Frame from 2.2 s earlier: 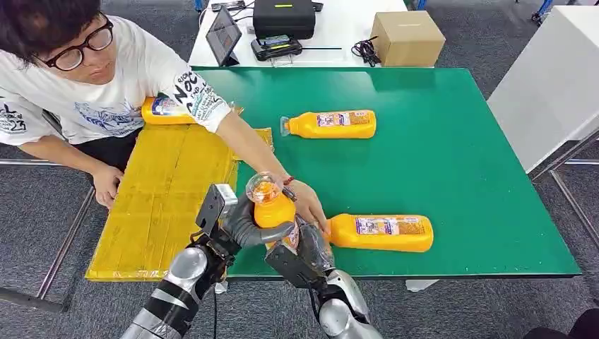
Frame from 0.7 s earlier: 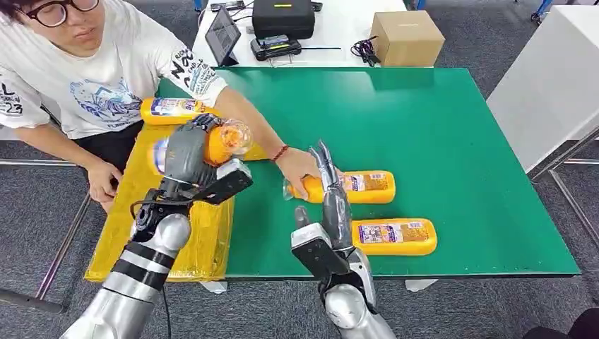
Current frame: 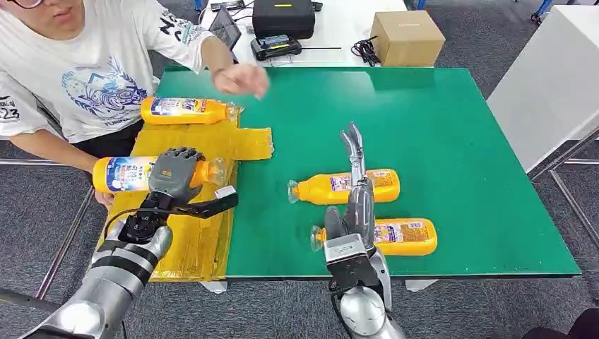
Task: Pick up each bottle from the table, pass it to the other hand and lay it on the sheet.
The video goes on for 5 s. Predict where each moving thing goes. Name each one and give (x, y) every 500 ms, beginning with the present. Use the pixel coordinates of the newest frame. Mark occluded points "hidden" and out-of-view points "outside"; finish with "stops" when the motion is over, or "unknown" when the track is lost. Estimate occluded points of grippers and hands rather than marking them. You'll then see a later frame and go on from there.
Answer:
orange detergent bottle: (157, 174) (156, 192) (157, 201) (163, 204) (166, 207) (164, 208) (168, 192) (174, 164) (181, 136) (183, 130) (183, 130)
orange detergent bottle: (377, 237) (377, 237) (377, 237) (377, 237) (377, 237) (377, 237) (377, 237) (377, 237) (377, 237) (373, 238) (362, 241)
left robot hand: (199, 184) (199, 201) (203, 209) (213, 213) (219, 213) (208, 197) (188, 196) (161, 203) (134, 211) (148, 209) (172, 200)

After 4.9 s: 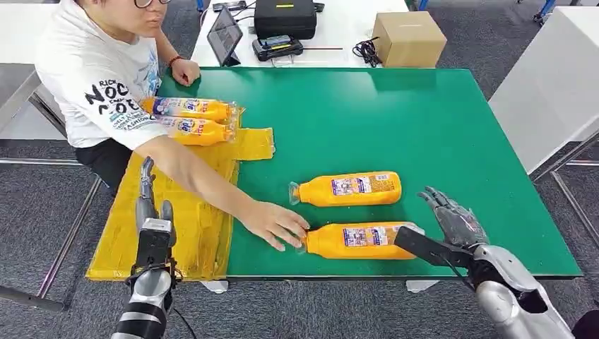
orange detergent bottle: (362, 241) (361, 242) (361, 242) (361, 242) (361, 243) (360, 246) (360, 246) (356, 240) (350, 233) (344, 223) (338, 206)
left robot hand: (168, 201) (191, 193) (207, 186) (208, 190) (209, 192) (209, 190) (213, 187) (217, 187) (223, 188) (223, 190) (216, 193)

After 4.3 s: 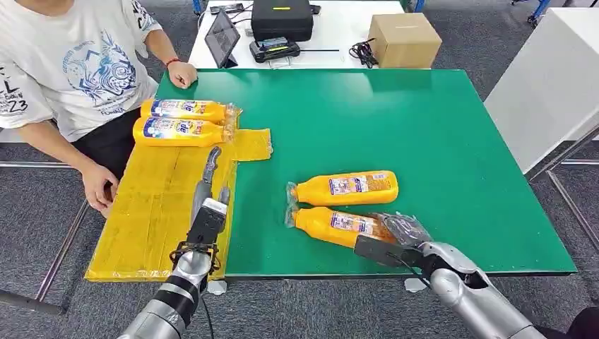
orange detergent bottle: (346, 229) (340, 212) (334, 195) (325, 184) (305, 194) (283, 201) (270, 203) (266, 204) (264, 206) (262, 208) (222, 174)
left robot hand: (226, 188) (219, 192) (212, 195) (214, 199) (251, 205) (278, 214) (285, 217) (283, 216) (280, 216) (277, 215) (241, 188)

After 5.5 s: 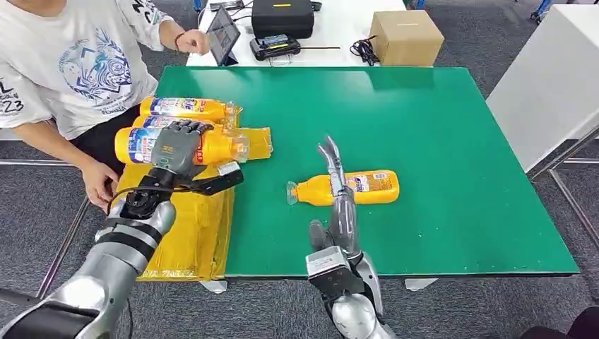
orange detergent bottle: (180, 146) (166, 172) (154, 193) (155, 195) (156, 197) (155, 198) (155, 198) (159, 191) (170, 162) (172, 156) (172, 156)
orange detergent bottle: (346, 188) (348, 203) (348, 222) (344, 240) stops
left robot hand: (204, 168) (193, 188) (183, 204) (187, 208) (194, 199) (176, 164) (131, 148) (172, 179) (191, 197) (200, 204) (206, 208)

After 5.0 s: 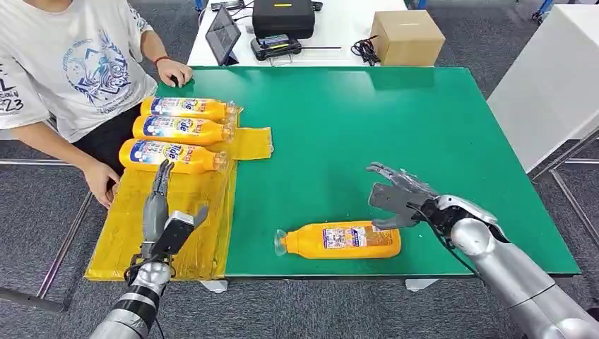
orange detergent bottle: (341, 240) (341, 240) (341, 240) (341, 240) (341, 240) (343, 236) (337, 233) (353, 200) (373, 169) (349, 184) (333, 194)
left robot hand: (206, 208) (214, 208) (222, 207) (229, 208) (235, 208) (237, 206) (235, 208) (235, 206) (238, 203) (263, 225) (275, 238)

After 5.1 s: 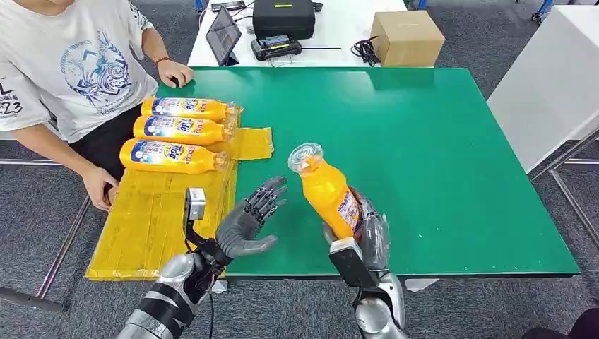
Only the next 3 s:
orange detergent bottle: (330, 196) (299, 198) (271, 203) (256, 208) (249, 209) (250, 207) (226, 181)
left robot hand: (276, 240) (281, 237) (282, 235) (277, 232) (272, 229) (273, 224) (248, 197)

